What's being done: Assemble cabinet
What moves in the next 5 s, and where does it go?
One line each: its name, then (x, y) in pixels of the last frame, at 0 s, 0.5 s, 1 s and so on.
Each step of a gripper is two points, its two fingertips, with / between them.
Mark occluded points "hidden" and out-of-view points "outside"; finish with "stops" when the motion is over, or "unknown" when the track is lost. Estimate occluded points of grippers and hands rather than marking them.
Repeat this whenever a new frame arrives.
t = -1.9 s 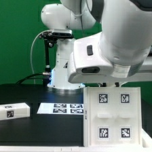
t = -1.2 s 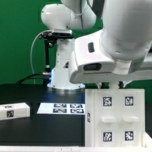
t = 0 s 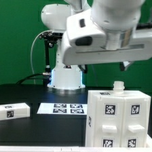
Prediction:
gripper: (89, 71)/(121, 69) (60, 75)/(91, 75) (45, 81)/(75, 84) (40, 84)/(68, 89) (27, 91)/(49, 100) (22, 92)/(41, 102) (13, 96)/(31, 107) (2, 98)/(16, 109) (4, 102)/(19, 111) outside/(11, 109) (2, 100)/(9, 110)

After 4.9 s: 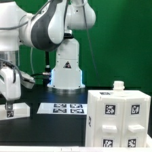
white rectangular cabinet top: (9, 111) (9, 111) (18, 105) (27, 98) (40, 90) (56, 78) (65, 74) (81, 65) (97, 55) (112, 64) (115, 72)
gripper: (1, 100)/(8, 109) (2, 106)/(9, 116) (5, 107)/(10, 114) (23, 93)/(31, 98) (30, 89)/(40, 94) (49, 74)/(63, 79) (62, 63)/(79, 68) (72, 57)/(90, 62) (86, 51)/(108, 56) (101, 59)/(125, 65) (105, 67)/(129, 73)

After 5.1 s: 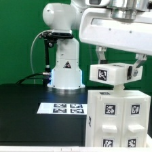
white rectangular cabinet top: (116, 74) (119, 82) (120, 82) (120, 83) (122, 84) (122, 85) stops
gripper: (105, 68)/(129, 74) (109, 76)/(133, 83) (109, 76)/(133, 83) (110, 78)/(128, 85) (115, 79)/(124, 86) (124, 80)/(121, 85) (123, 79)/(124, 86) (120, 68)/(139, 72) (110, 69)/(145, 72) (105, 70)/(145, 71) (103, 70)/(141, 70)

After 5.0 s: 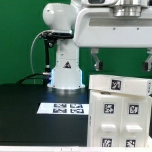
white rectangular cabinet top: (121, 85) (121, 85) (121, 85) (122, 86) (123, 86) (120, 86) (121, 86) (123, 87) stops
gripper: (103, 70)/(141, 70) (108, 73)/(134, 72) (109, 84)/(128, 82) (109, 84)/(127, 83) (107, 83)/(133, 86) (108, 83)/(134, 86) (114, 83)/(129, 88) (120, 83)/(126, 88) (125, 84)/(124, 88) (120, 74)/(138, 78) (114, 75)/(147, 78)

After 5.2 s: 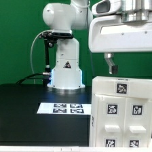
white rectangular cabinet top: (124, 87) (124, 87) (124, 87) (124, 87) (124, 88) (124, 88) (124, 88) (124, 88) (124, 88) (123, 88) (120, 88)
gripper: (116, 74)/outside (112, 74)/(150, 74) (110, 72)/(141, 73) (119, 72)/(128, 73) (118, 78)/(126, 76) (122, 78)/(131, 78) (121, 75)/(130, 78) (117, 74)/(139, 70) (112, 89)/(136, 85) (114, 89)/(134, 89) (109, 87)/(136, 90)

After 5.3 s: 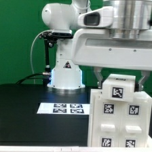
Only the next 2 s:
white rectangular cabinet top: (119, 87) (120, 87) (122, 88) (124, 88) (124, 87)
gripper: (105, 88)/(133, 91) (106, 87)/(132, 92) (110, 88)/(126, 93) (114, 87)/(120, 94) (113, 86)/(123, 94)

